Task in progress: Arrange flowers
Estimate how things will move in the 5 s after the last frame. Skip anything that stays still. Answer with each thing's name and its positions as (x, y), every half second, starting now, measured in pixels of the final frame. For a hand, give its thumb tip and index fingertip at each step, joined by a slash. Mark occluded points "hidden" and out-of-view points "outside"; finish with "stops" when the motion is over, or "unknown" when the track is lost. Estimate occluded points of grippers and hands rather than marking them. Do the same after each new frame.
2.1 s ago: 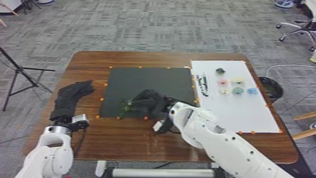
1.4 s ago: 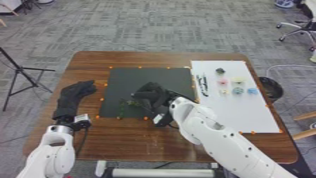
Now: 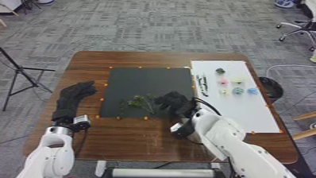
dark green forked stem: (202, 85) (202, 85) (202, 85) (202, 85) (202, 85) (202, 85) (202, 85) (202, 85) (200, 85) (188, 83) (172, 95)
right hand: (159, 108)/(155, 100) (150, 113)/(148, 106) (148, 114)/(145, 107) (170, 96)/(167, 88) (195, 77)/(203, 72) (189, 80)/(201, 71) (194, 82)/(201, 74) (199, 85)/(202, 77) (199, 86)/(200, 80) (188, 85)/(188, 79) (172, 95)/(172, 89)

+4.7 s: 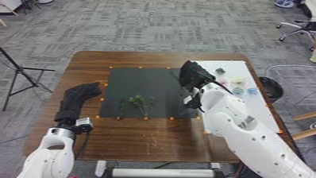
dark green forked stem: (181, 82) (166, 103) (168, 104) (169, 104) (169, 103) (170, 103) stops
right hand: (181, 85)/(180, 79) (166, 102)/(167, 96) (167, 103)/(168, 98) (168, 104)/(169, 98) (168, 104)/(169, 98) (169, 104)/(170, 98) (169, 104)/(170, 97) (174, 102)/(174, 95) (175, 103)/(176, 96) (174, 104)/(174, 96) (170, 105)/(170, 97)

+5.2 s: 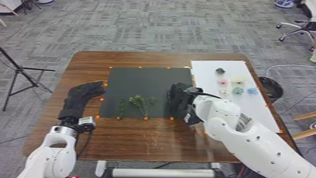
left hand: (105, 91)/(103, 82) (105, 91)/(103, 82) (105, 91)/(103, 82) (105, 91)/(103, 82) (96, 89)/(93, 80) (81, 89)/(76, 80) (73, 97)/(69, 89) (67, 106)/(63, 97) (68, 107)/(64, 98) (73, 103)/(69, 94) (78, 100)/(74, 92)
right hand: (170, 105)/(170, 97) (167, 104)/(167, 95) (173, 89)/(174, 76) (202, 86)/(205, 74) (219, 89)/(222, 78) (216, 95)/(217, 87) (213, 91)/(210, 86) (160, 90)/(156, 86) (118, 99)/(114, 94) (103, 107)/(99, 101) (107, 103)/(103, 97)

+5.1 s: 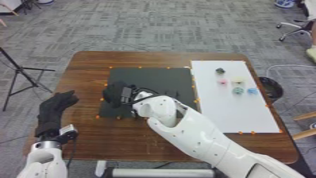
round pale teal flower: (238, 91) (238, 91) (238, 91) hidden (238, 91) (238, 91) (238, 91) hidden (149, 74) hidden hidden
left hand: (78, 99)/(75, 91) (78, 99)/(75, 90) (79, 99)/(75, 90) (78, 102)/(75, 93) (79, 105)/(75, 96) (79, 105)/(75, 97) (80, 106)/(76, 98) (79, 106)/(75, 97) (78, 105)/(74, 97) (80, 102)/(76, 94) (83, 99)/(80, 90)
right hand: (108, 102)/(104, 96) (107, 108)/(103, 100) (104, 106)/(96, 95) (161, 64)/(157, 43) (220, 70)/(222, 58) (230, 87)/(231, 77) (232, 94)/(232, 87) (211, 87)/(208, 83) (159, 76)/(156, 71) (137, 81)/(133, 75) (123, 90)/(118, 84)

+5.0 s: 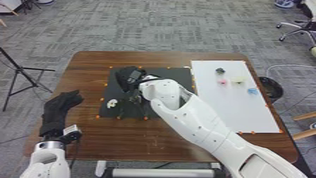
round pale teal flower: hidden (119, 95) (118, 95) (121, 93) (124, 90) stops
right hand: (123, 90)/(118, 84) (118, 96)/(114, 89) (117, 94)/(112, 87) (122, 98)/(118, 88) (120, 86)/(115, 76) (120, 74)/(116, 64) (174, 48)/(175, 32) (218, 48)/(221, 31) (234, 72)/(235, 61) (250, 96)/(249, 91) (218, 85)/(216, 81)

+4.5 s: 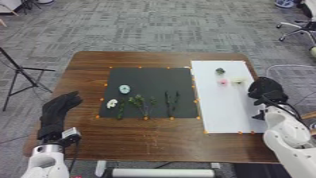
bright blue flower: hidden hidden (184, 73) (152, 83) (133, 92) stops
right hand: (250, 96)/(249, 91) (218, 85)/(216, 81) (186, 74)/(184, 70) (153, 83)/(152, 79) (133, 91)/(132, 87) (132, 96)/(130, 90) (130, 95)/(129, 88) (147, 77)/(146, 64) (187, 62)/(187, 44) (213, 80)/(212, 69) (219, 82)/(219, 74)

